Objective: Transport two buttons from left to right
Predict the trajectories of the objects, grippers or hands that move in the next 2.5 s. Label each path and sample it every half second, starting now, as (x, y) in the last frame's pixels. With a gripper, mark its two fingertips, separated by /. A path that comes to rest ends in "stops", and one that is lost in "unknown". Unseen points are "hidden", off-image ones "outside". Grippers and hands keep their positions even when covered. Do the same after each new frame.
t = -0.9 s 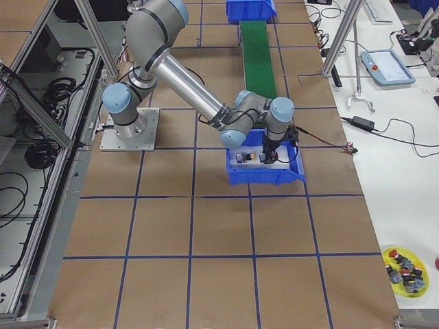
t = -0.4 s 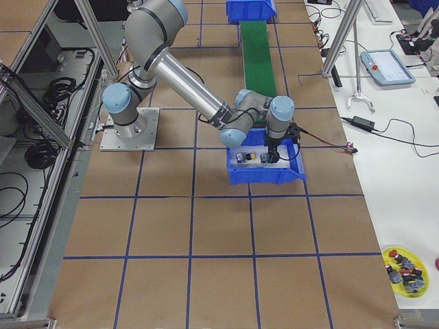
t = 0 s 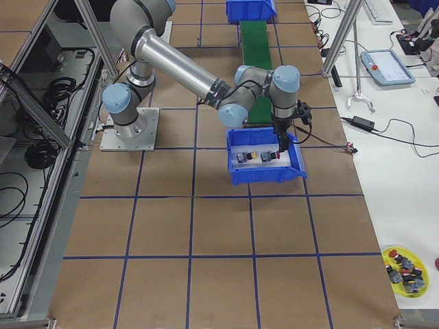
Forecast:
robot's right gripper: (276, 135)/(281, 152) (270, 93)/(272, 109) (250, 53)/(249, 67) (237, 42)/(236, 54) stops

